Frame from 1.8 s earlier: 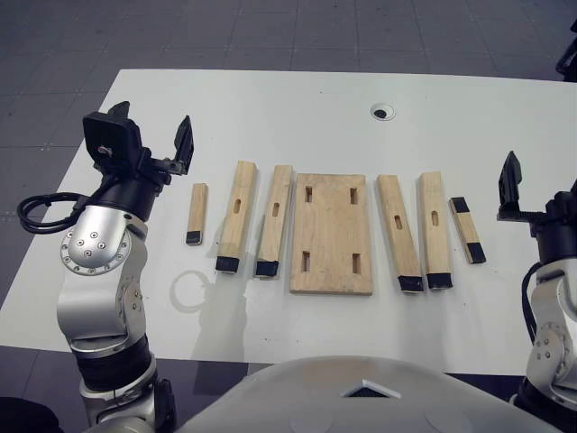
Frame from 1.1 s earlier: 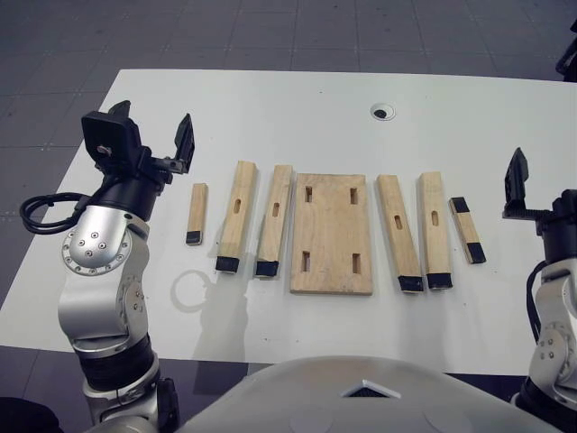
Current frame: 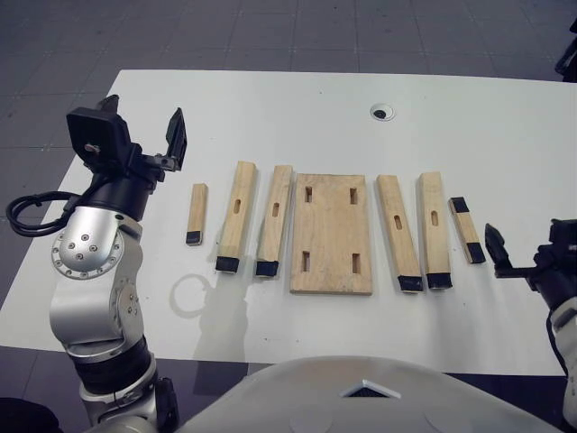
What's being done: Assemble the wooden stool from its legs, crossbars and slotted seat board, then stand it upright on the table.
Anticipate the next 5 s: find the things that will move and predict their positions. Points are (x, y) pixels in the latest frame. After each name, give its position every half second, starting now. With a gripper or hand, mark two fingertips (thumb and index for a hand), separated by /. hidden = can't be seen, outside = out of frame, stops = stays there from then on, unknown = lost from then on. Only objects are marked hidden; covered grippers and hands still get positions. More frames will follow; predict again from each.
short wooden crossbar with two black ends: (468, 230) (468, 230) (467, 230) (467, 230) (466, 230) (456, 229) (478, 188) (436, 145) (373, 140) (341, 152) (325, 159)
left gripper: (116, 96)/(179, 108) (109, 93)/(173, 106) (105, 91)/(170, 104) (101, 90)/(167, 103) (96, 88)/(164, 101) (96, 86)/(164, 100) (100, 87)/(168, 101) (212, 118)/(260, 134) (296, 140)/(330, 158) (306, 143)/(339, 160) (306, 140)/(335, 153)
right gripper: (488, 225)/(556, 223) (451, 251)/(508, 244) (449, 247)/(501, 240) (448, 244)/(494, 236) (446, 241)/(488, 232) (446, 242)/(470, 236) (472, 205)/(493, 200) (431, 172)/(454, 163) (371, 171)/(393, 160) (341, 183)/(362, 171) (326, 189)/(347, 177)

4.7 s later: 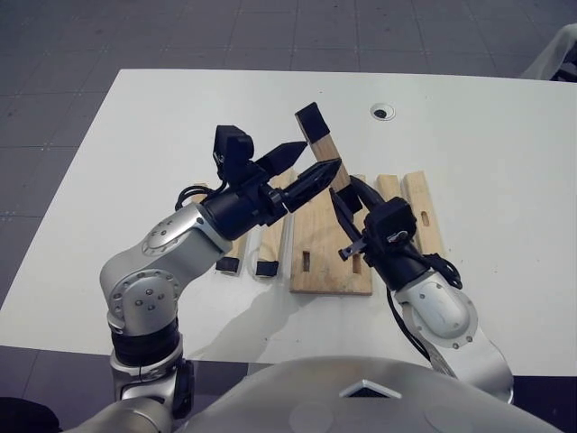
short wooden crossbar with two black ends: (329, 158) (322, 161) (316, 163) (313, 166) (311, 168) (268, 173) (225, 178) (219, 178) (222, 175) (225, 174) (226, 179)
left gripper: (307, 143)/(341, 160) (306, 138)/(332, 149) (304, 134)/(323, 139) (303, 139)/(321, 143) (303, 143)/(318, 146) (258, 152)/(272, 156) (214, 161)/(226, 165) (208, 162)/(220, 165) (212, 161)/(224, 164) (215, 160)/(228, 163) (215, 165)/(228, 168)
right gripper: (330, 189)/(351, 176) (324, 190)/(344, 177) (318, 191)/(338, 179) (311, 197)/(335, 181) (304, 203)/(332, 183) (368, 171)/(419, 159) (433, 138)/(506, 134) (442, 134)/(519, 131) (438, 136)/(514, 133) stops
bystander's hand: outside outside outside outside (561, 18)/(567, 25) outside outside outside outside (565, 35)/(567, 44) (557, 10)/(555, 20)

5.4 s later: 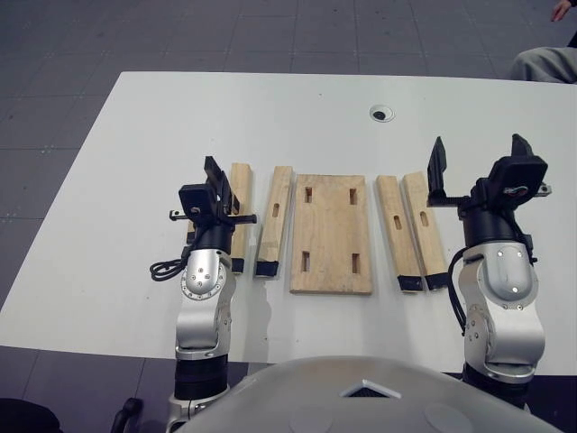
short wooden crossbar with two black ends: (223, 186) (225, 191) (227, 196) (226, 198) (223, 198) stops
slotted wooden stool leg: (236, 218) (237, 223) (238, 228) (238, 231) stops
left gripper: (212, 173)/(225, 175) (214, 178)/(227, 180) (217, 183)/(229, 184) (214, 195)/(236, 195) (201, 204)/(244, 201) (183, 155)/(232, 152) (160, 84)/(217, 81) (171, 98)/(226, 97) (163, 86)/(214, 77) (160, 114)/(215, 112) (210, 262)/(254, 262)
bystander's hand: (554, 11)/(552, 22) (555, 10)/(553, 21) (556, 9)/(555, 20) (559, 9)/(557, 20) (561, 10)/(560, 20) (560, 9)/(559, 19) (559, 9)/(558, 19) (555, 32)/(557, 42) (556, 38)/(559, 48) (570, 17)/(573, 22) outside

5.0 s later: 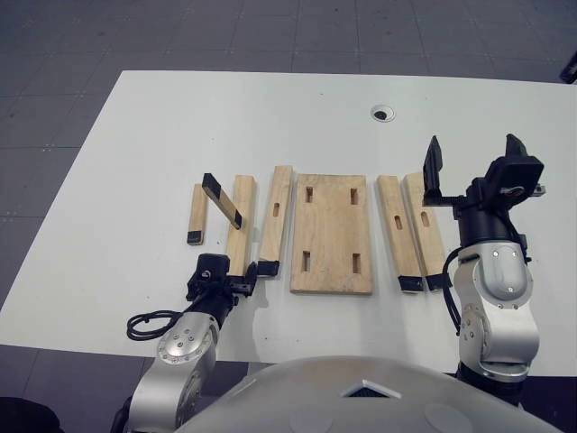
short wooden crossbar with two black ends: (222, 201) (222, 201) (204, 150) (216, 108) (249, 72) (278, 46) (296, 57) (313, 68) (337, 73) (374, 63) (351, 97)
slotted wooden stool leg: (238, 233) (238, 233) (232, 186) (268, 150) (332, 122) (388, 100) (409, 104) (431, 108) (451, 107) (456, 89) (417, 102)
left gripper: (210, 262)/(254, 262) (218, 259)/(251, 259) (212, 220)/(244, 220) (237, 197)/(266, 204) (282, 186)/(309, 203) (318, 178)/(343, 204) (323, 182)/(344, 210) (328, 186)/(345, 216) (318, 181)/(335, 211) (268, 153)/(298, 178) (286, 176)/(316, 210)
right gripper: (435, 135)/(509, 134) (435, 135)/(511, 134) (448, 117)/(522, 118) (424, 131)/(485, 116) (377, 166)/(417, 125) (339, 194)/(360, 134) (336, 196)/(349, 148) (332, 197)/(337, 161) (336, 189)/(336, 163) (363, 149)/(367, 130) (354, 156)/(357, 138)

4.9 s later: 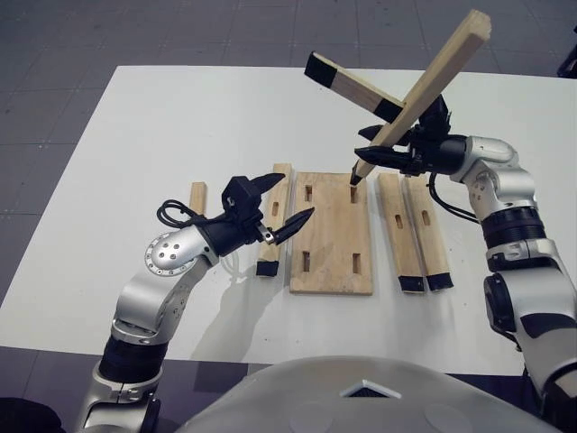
short wooden crossbar with two black ends: (353, 88) (340, 133) (335, 148) (331, 149) (328, 163) (327, 193) (318, 189) (316, 179) stops
slotted wooden stool leg: (421, 97) (399, 126) (394, 139) (389, 143) (388, 156) (392, 184) (381, 175) (375, 166) stops
wooden seat board with four slots: (331, 234) (331, 234) (331, 241) (326, 238) (324, 247) (327, 270) stops
left gripper: (285, 175)/(315, 208) (292, 180)/(321, 216) (293, 183)/(322, 218) (293, 185)/(322, 219) (292, 184)/(321, 219) (290, 183)/(320, 218) stops
right gripper: (354, 151)/(358, 133) (352, 178)/(353, 158) (348, 191)/(348, 171) (343, 191)/(345, 172) (341, 203)/(343, 182) (340, 227)/(344, 203) (336, 226)/(335, 205) (334, 221)/(333, 203) (334, 221)/(333, 203) (335, 226)/(334, 206) (337, 239)/(336, 212)

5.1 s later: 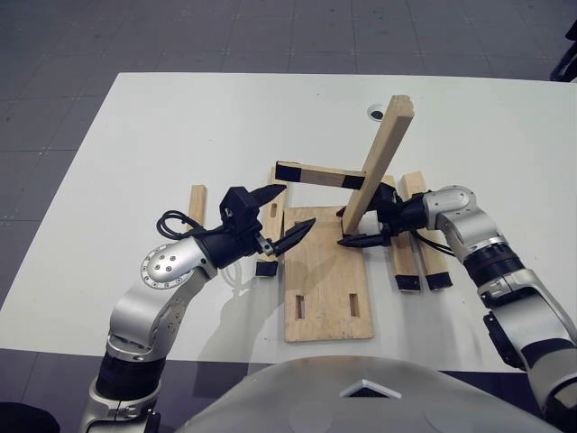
slotted wooden stool leg: (427, 231) (437, 234) (446, 237) stops
left gripper: (287, 186)/(316, 218) (297, 198)/(322, 233) (306, 210)/(328, 248) (320, 238)/(335, 274) (328, 233)/(340, 272) (327, 234)/(340, 272) (328, 233)/(341, 271) (312, 240)/(328, 277) (289, 220)/(313, 256) (289, 215)/(316, 254) (289, 215)/(317, 253)
right gripper: (337, 242)/(336, 214) (358, 234)/(369, 195) (380, 225)/(401, 176) (463, 141)/(518, 81) (442, 0)/(505, 0) (303, 97)/(357, 69) (307, 18)/(371, 0) (498, 77)/(575, 59) (428, 237)/(488, 234) (428, 248)/(475, 244) (431, 250)/(463, 248)

